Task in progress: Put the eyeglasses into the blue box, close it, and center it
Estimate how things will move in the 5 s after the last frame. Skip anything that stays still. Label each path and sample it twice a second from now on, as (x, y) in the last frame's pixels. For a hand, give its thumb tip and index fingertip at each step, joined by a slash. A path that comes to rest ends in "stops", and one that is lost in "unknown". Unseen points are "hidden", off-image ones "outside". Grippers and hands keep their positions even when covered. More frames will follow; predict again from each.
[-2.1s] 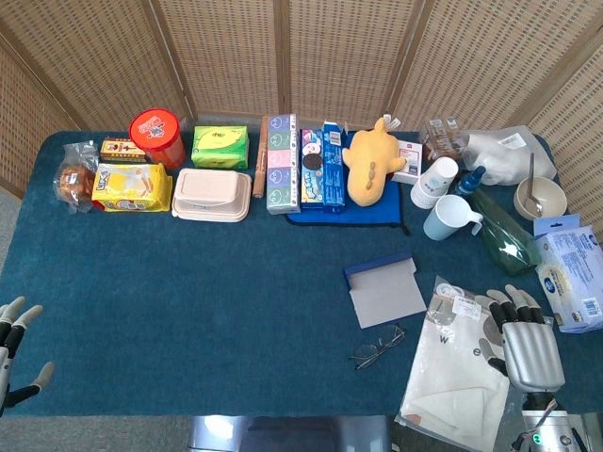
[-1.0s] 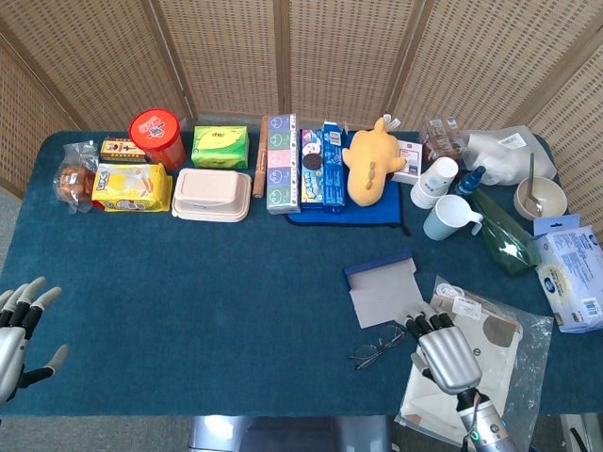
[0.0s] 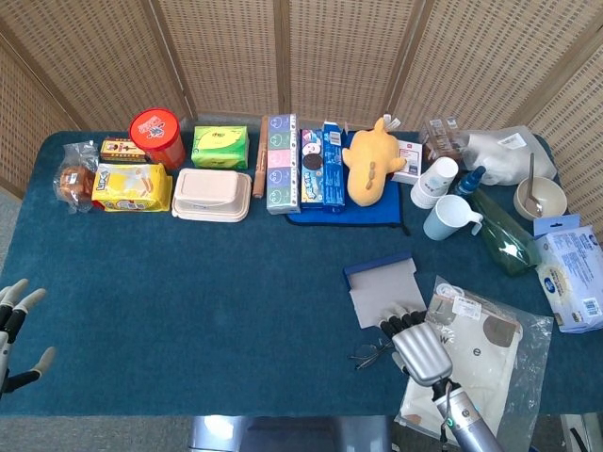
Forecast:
thin-framed eyeglasses: (378, 347) (378, 347) (377, 346) (375, 346) (371, 347) (369, 345) (367, 334) (371, 301) (377, 291) (382, 290) (386, 289)
left robot hand: (53, 348)/(45, 291) (45, 350)/(36, 294) (43, 351)/(33, 294) (34, 354)/(22, 298) stops
right robot hand: (394, 354)/(376, 320) (388, 346)/(370, 316) (389, 342)/(375, 319) (382, 337)/(373, 326) (379, 337)/(374, 331) (378, 336)/(376, 331) (376, 328)/(375, 321) (382, 299)/(382, 290) (388, 289)/(388, 280) (393, 287)/(391, 274) (399, 289)/(388, 258)

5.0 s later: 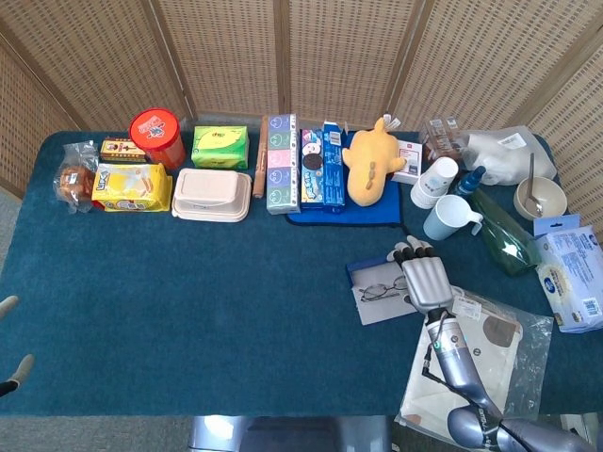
thin-framed eyeglasses: (386, 289) (385, 294) (385, 298) (385, 298) (385, 294) (383, 283) (383, 276) stops
left robot hand: (31, 356)/(17, 299) (31, 356)/(17, 299) (33, 356)/(19, 299) (33, 357)/(20, 300) (31, 358)/(17, 301) (27, 360)/(13, 304) (26, 361)/(11, 305) (26, 362)/(11, 305) (28, 362)/(13, 305) (33, 362)/(18, 305) (54, 357)/(43, 301)
right robot hand: (399, 289)/(388, 258) (397, 292)/(384, 255) (396, 305)/(378, 263) (393, 313)/(370, 264) (383, 294)/(361, 249) (377, 283)/(355, 237) (376, 273)/(355, 228) (378, 266)/(358, 220) (380, 266)/(360, 217) (383, 275)/(361, 235) (372, 267)/(367, 246)

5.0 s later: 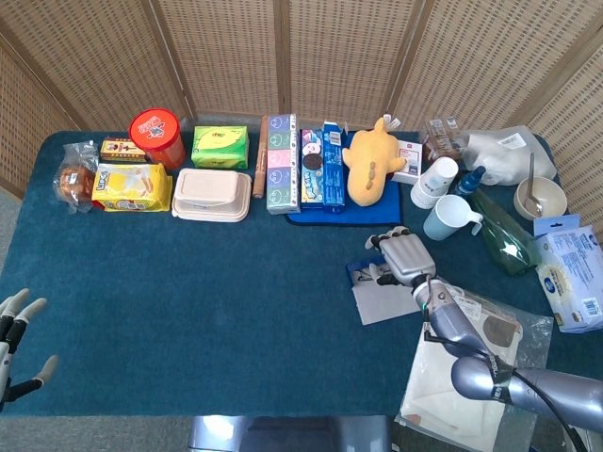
thin-framed eyeglasses: (384, 273) (386, 277) (386, 293) (382, 304) (381, 303) (381, 303) (361, 323) (350, 332) (350, 332) (362, 340) (362, 340)
blue glasses box with grey lining: (386, 287) (387, 292) (388, 307) (386, 317) (385, 317) (385, 317) (368, 334) (359, 343) (359, 343) (365, 355) (365, 355)
left robot hand: (56, 357)/(45, 300) (65, 351)/(57, 296) (63, 353)/(55, 296) (65, 353)/(58, 297) (67, 354)/(61, 297) (71, 353)/(65, 296) (68, 354)/(61, 297) (64, 355)/(56, 299) stops
right robot hand: (371, 266)/(367, 247) (379, 273)/(378, 257) (374, 291)/(375, 271) (375, 299)/(377, 274) (392, 295)/(393, 270) (412, 303)/(413, 282) (389, 319)/(389, 297) (371, 321)/(368, 294) (353, 324)/(345, 298) (361, 327)/(362, 298) (364, 324)/(365, 294)

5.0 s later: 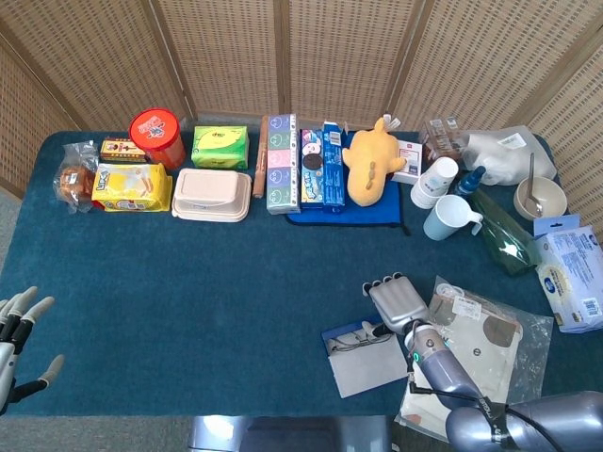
thin-framed eyeglasses: (362, 340) (362, 340) (357, 350) (353, 354) (347, 362) (343, 371) (341, 374) (340, 378) stops
blue glasses box with grey lining: (365, 355) (365, 355) (359, 366) (355, 370) (347, 379) (339, 386) (338, 389) (339, 395) stops
left robot hand: (62, 356)/(54, 299) (65, 357)/(56, 299) (70, 356)/(63, 299) (72, 356)/(65, 299) (71, 357)/(64, 299) (62, 360)/(54, 302) (57, 362)/(48, 304) (56, 362)/(45, 305) (54, 360)/(43, 303) (50, 356)/(37, 298) (48, 354)/(33, 295)
right robot hand: (364, 324)/(365, 294) (382, 333)/(379, 306) (387, 351)/(380, 324) (385, 358)/(378, 329) (382, 368)/(372, 339) (372, 374)/(360, 346) (350, 380)/(338, 351) (350, 385)/(336, 353) (358, 384)/(339, 341) (378, 389)/(357, 336) (397, 404)/(377, 349)

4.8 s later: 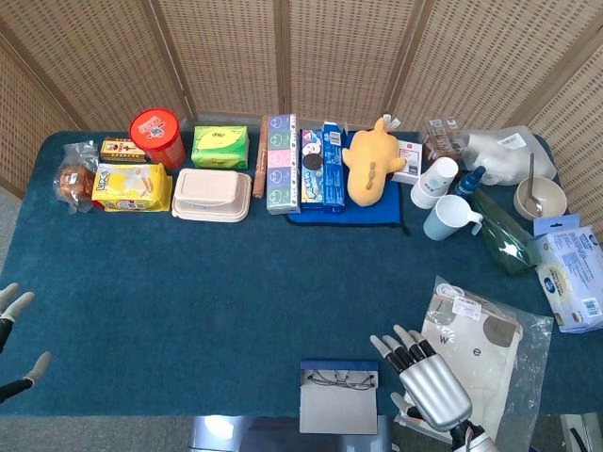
thin-framed eyeglasses: (340, 379) (340, 379) (340, 379) (340, 379) (340, 379) (340, 379) (338, 377) (334, 370) (330, 365) stops
blue glasses box with grey lining: (339, 396) (339, 396) (339, 396) (339, 396) (339, 396) (339, 396) (337, 395) (331, 386) (330, 374) stops
left robot hand: (48, 353)/(33, 295) (48, 355)/(32, 295) (36, 363)/(16, 302) (18, 374)/(0, 313) (3, 384)/(0, 323) outside outside outside outside outside outside
right robot hand: (393, 395)/(372, 338) (403, 417)/(384, 364) (390, 428)/(371, 380) (385, 431)/(364, 388) (380, 432)/(358, 391) (370, 433)/(346, 391) (359, 428)/(333, 388) (354, 420)/(329, 381) (358, 404)/(333, 363) (357, 404)/(334, 365) (353, 404)/(334, 370)

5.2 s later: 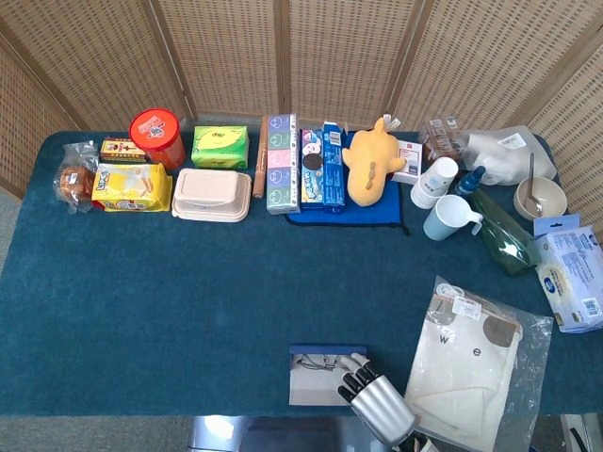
thin-framed eyeglasses: (328, 363) (322, 358) (315, 354) (312, 352) hidden hidden hidden hidden hidden hidden hidden
blue glasses box with grey lining: (328, 375) (322, 368) (314, 359) (311, 354) (311, 351) (311, 351) (311, 351) (311, 351) (310, 350) (314, 340) (326, 301)
right robot hand: (351, 404)/(334, 372) (347, 394)/(330, 362) (339, 378)/(321, 349) (330, 362)/(310, 334) (326, 351)/(303, 317) (324, 361)/(297, 325) (323, 372)/(291, 336) (324, 373)/(288, 333) (321, 367)/(288, 328) (322, 355)/(299, 325) (334, 315)/(314, 285)

